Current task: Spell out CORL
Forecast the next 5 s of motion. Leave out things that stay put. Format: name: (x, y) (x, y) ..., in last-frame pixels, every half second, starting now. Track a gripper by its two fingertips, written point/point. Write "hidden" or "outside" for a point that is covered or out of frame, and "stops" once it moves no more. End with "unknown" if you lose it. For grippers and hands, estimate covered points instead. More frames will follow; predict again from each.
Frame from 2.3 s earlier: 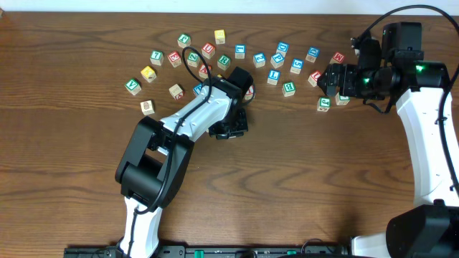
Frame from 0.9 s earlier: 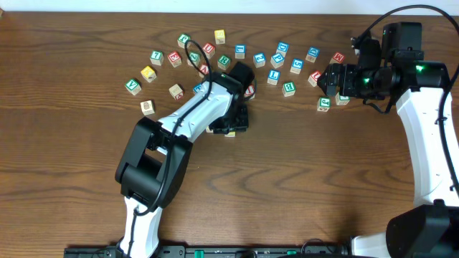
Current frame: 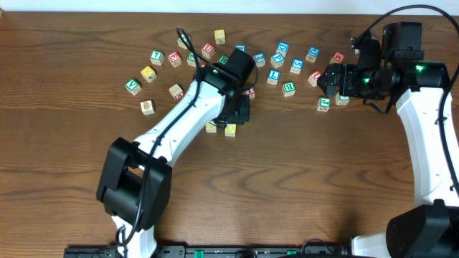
yellow O block: (230, 130) hidden hidden hidden (224, 129) (223, 128) (222, 127) stops
robot's left gripper: (229, 119)/(238, 118) (239, 124)/(240, 124) (244, 131)/(245, 131) (244, 137)/(245, 138) (233, 130)/(234, 131) (233, 127)/(234, 128) (231, 124)/(233, 125) (229, 122)/(230, 122) (228, 122)/(230, 122) (229, 112)/(231, 112) (201, 94)/(203, 94)

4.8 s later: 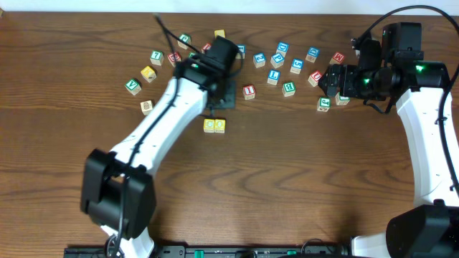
yellow C block: (209, 125) (209, 125) (209, 125) (209, 125) (209, 125) (209, 125) (209, 125) (209, 125) (209, 125) (215, 127) (222, 128)
yellow O block: (219, 126) (219, 126) (219, 126) (219, 126) (219, 126) (219, 126) (219, 126) (219, 126) (219, 126) (226, 128) (232, 129)
robot's left gripper: (216, 99)/(217, 99) (186, 90)/(191, 89) (180, 89)/(188, 88) (161, 88)/(168, 86) (157, 89)/(165, 87) (155, 90)/(167, 87) (176, 103)/(177, 103) (193, 120)/(194, 120) (201, 122)/(203, 122) (208, 122)/(210, 122) (214, 125)/(215, 125)
robot's right gripper: (320, 82)/(354, 86) (320, 82)/(354, 85) (308, 81)/(342, 84) (286, 55)/(319, 57) (268, 58)/(300, 60) (271, 62)/(304, 64) (271, 64)/(305, 67) (272, 66)/(306, 69) stops

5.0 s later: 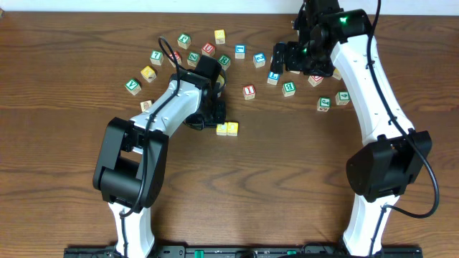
yellow C block: (222, 128) (222, 128) (229, 130) (231, 130) (231, 130) (231, 130) hidden hidden hidden hidden hidden
yellow O block: (232, 129) (232, 129) (240, 130) (242, 130) (242, 130) (242, 130) hidden hidden hidden hidden hidden
robot's left gripper: (214, 125)/(215, 125) (213, 127)/(214, 127) (221, 130)/(222, 130) (223, 127)/(224, 127) (216, 123)/(217, 123) (227, 130)/(237, 131) (230, 140)/(241, 140) stops
robot's right gripper: (272, 69)/(306, 71) (272, 69)/(306, 71) (273, 69)/(307, 72) (273, 69)/(307, 72) (273, 69)/(307, 72) (273, 70)/(307, 71) (274, 70)/(308, 71) (295, 67)/(329, 72) stops

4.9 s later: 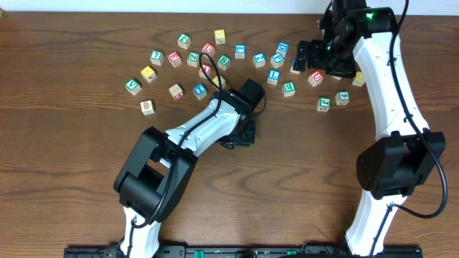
robot's left gripper: (233, 142)/(243, 142) (234, 142)/(243, 142) (233, 142)/(243, 142) (231, 141)/(241, 141) (231, 144)/(238, 144) (225, 117)/(233, 117) (214, 128)/(219, 127) (216, 129)/(221, 129) (218, 132)/(223, 132) stops

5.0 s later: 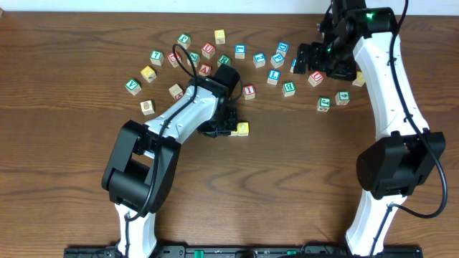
robot's left gripper: (221, 133)/(226, 133) (199, 118)/(206, 117) (156, 92)/(178, 87) (141, 90)/(163, 84) (135, 88)/(161, 80) stops
robot's right gripper: (295, 71)/(330, 76) (295, 72)/(330, 77) (294, 67)/(328, 72) (277, 67)/(310, 69) (274, 69)/(307, 70) (273, 65)/(306, 66) (270, 60)/(302, 62) (269, 58)/(302, 60) (266, 54)/(298, 56) (262, 53)/(295, 54) (250, 53)/(281, 53)

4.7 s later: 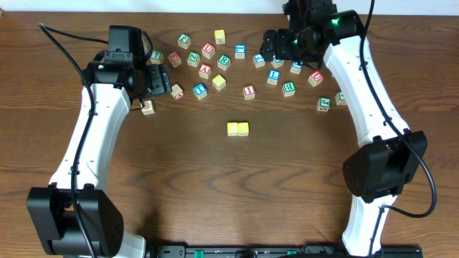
green R block: (224, 62) (224, 62) (224, 62) hidden hidden hidden hidden hidden hidden hidden (263, 121)
robot's left gripper: (136, 90)/(164, 82) (136, 90)/(164, 82) (130, 93)/(159, 85) (129, 98)/(158, 90) stops
robot's right gripper: (261, 51)/(294, 52) (238, 44)/(268, 46) (208, 52)/(232, 55) (216, 53)/(233, 55) (216, 56)/(232, 59) (215, 58)/(231, 62) (222, 58)/(232, 60) (227, 63)/(234, 64) (235, 48)/(242, 48) (259, 79)/(267, 78) (257, 114)/(265, 113)

